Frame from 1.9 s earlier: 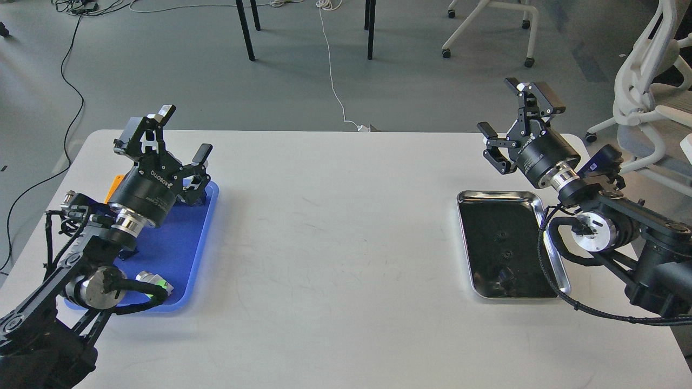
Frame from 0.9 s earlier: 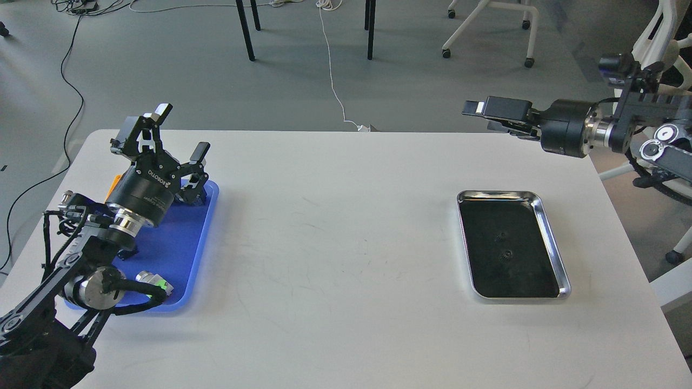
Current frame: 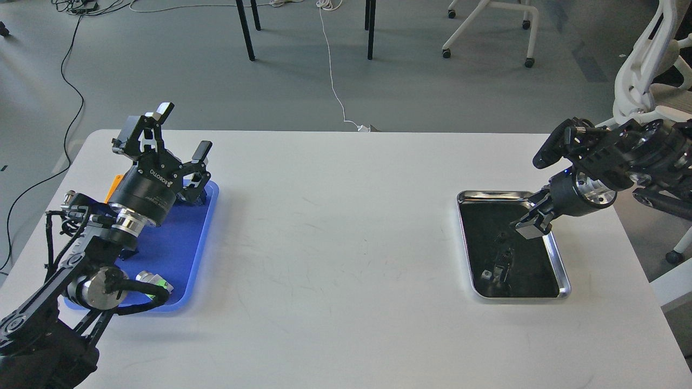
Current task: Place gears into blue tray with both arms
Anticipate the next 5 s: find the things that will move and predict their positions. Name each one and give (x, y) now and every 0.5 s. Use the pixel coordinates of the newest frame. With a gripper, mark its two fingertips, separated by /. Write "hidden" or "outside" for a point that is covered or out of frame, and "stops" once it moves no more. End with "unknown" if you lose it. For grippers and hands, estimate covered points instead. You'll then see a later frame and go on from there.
small black gear: (502, 236) (502, 236) (502, 236) (502, 236) (500, 236) (484, 218) (374, 213) (348, 227) (350, 241) hidden (355, 252)
robot's left gripper: (167, 106)/(205, 141) (167, 104)/(205, 139) (167, 103)/(206, 138) (167, 107)/(206, 142) (167, 107)/(206, 142) (166, 106)/(205, 141) (166, 106)/(205, 141) (158, 106)/(197, 142) (155, 110)/(194, 144) (154, 110)/(194, 145) (150, 106)/(188, 142)
robot's right gripper: (510, 229)/(526, 207) (503, 243)/(518, 222) (498, 245)/(512, 226) (495, 246)/(508, 228) (497, 242)/(502, 235) (489, 227)/(494, 221) (371, 203)/(376, 196) (349, 230)/(354, 224) (349, 250)/(355, 243) (338, 263)/(360, 239) (342, 137)/(367, 152)

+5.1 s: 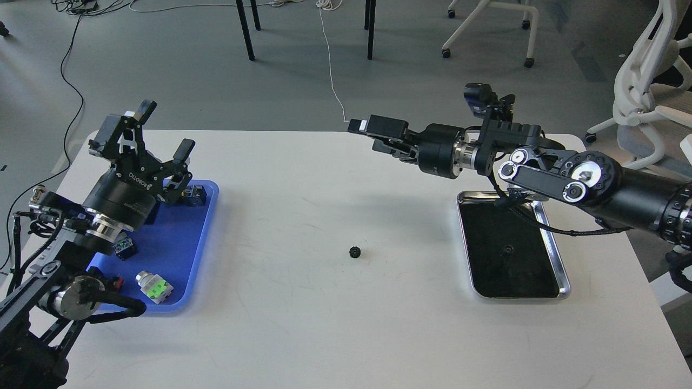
small black gear: (355, 252) (355, 252) hidden (355, 252) (355, 252) (355, 252) (355, 252) (357, 254) (322, 242) (220, 223) (181, 231)
robot's left gripper: (153, 102)/(190, 137) (333, 157)/(315, 157) (382, 255)/(366, 219) (367, 261)/(352, 230) (368, 269)/(355, 241) (367, 265)/(356, 243) (361, 261)/(354, 246) (362, 259)/(358, 252) (333, 247)/(330, 239) (215, 222)/(212, 216) (182, 238)/(177, 232)
robot's right gripper: (373, 113)/(390, 138) (522, 110)/(489, 146) (564, 127)/(526, 161) (568, 127)/(530, 161) (569, 128)/(530, 162) (568, 129)/(530, 163) (568, 132)/(530, 166) (568, 134)/(530, 167) (567, 136)/(529, 170) stops

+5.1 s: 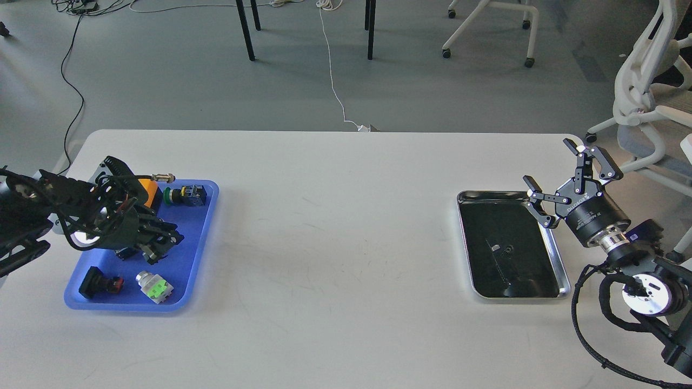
small black gear: (176, 234) (169, 249) (168, 257) stops
robot's left gripper: (179, 239)/(174, 232) (173, 248)/(166, 240) (178, 259)/(160, 236) (244, 159)/(216, 152) (183, 68)/(204, 106) (175, 78)/(208, 117) (177, 83)/(211, 122) stops
robot's right gripper: (565, 141)/(528, 175) (565, 141)/(528, 175) (564, 138)/(526, 172) (560, 130)/(524, 166) (502, 154)/(511, 183) (525, 218)/(552, 189) (509, 254)/(530, 227) (500, 260)/(517, 238) (494, 259)/(511, 238) (499, 259)/(513, 242) (503, 256)/(511, 246)

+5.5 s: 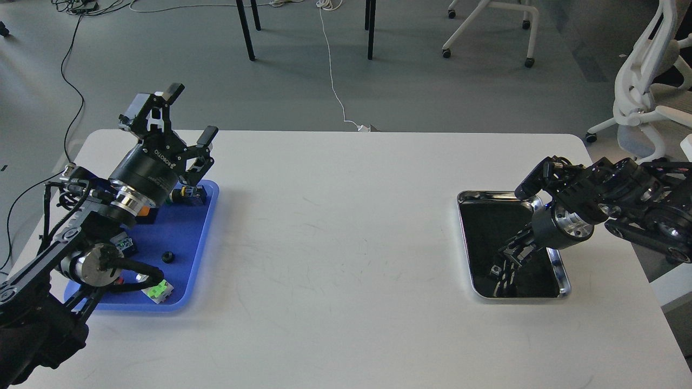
small black gear: (505, 251) (458, 231) (401, 218) (366, 250) (352, 262) (351, 263) (351, 263) (351, 263) hidden hidden hidden
robot's left gripper: (178, 88)/(212, 126) (178, 87)/(212, 126) (183, 84)/(217, 124) (180, 85)/(215, 124) (177, 88)/(212, 127) (176, 87)/(211, 126) (174, 82)/(209, 121) (359, 174)/(342, 175) (398, 268)/(382, 229) (371, 279)/(357, 248) (361, 274)/(352, 257)
robot's right gripper: (504, 254)/(509, 247) (486, 222)/(492, 216) (396, 226)/(401, 219) (359, 254)/(364, 247) (351, 270)/(358, 258) (347, 267)/(367, 238) (414, 133)/(433, 152) (560, 105)/(523, 141) (593, 115)/(553, 150) (593, 118)/(553, 153) (592, 123)/(553, 158)

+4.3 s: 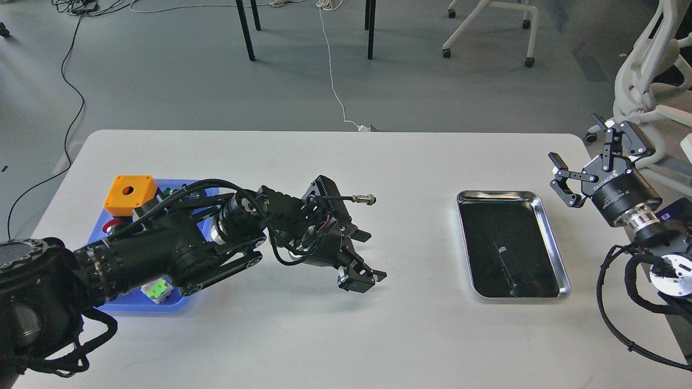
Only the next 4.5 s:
small black gear: hidden hidden hidden (342, 246) (209, 218) (167, 221) (169, 228) stops
robot's left gripper: (382, 277)/(366, 243) (363, 276)/(353, 255) (359, 268)/(356, 261) (343, 246)/(341, 241) (199, 213)/(196, 208) (167, 226)/(162, 220) (178, 235)/(163, 217) (215, 198)/(189, 170) (207, 59)/(213, 97) unknown
robot's right gripper: (593, 116)/(553, 152) (592, 123)/(553, 158) (592, 123)/(553, 158) (593, 124)/(553, 158) (588, 125)/(549, 160) (587, 126)/(548, 161) (587, 130)/(549, 165) (587, 127)/(548, 162) (560, 106)/(523, 141) unknown

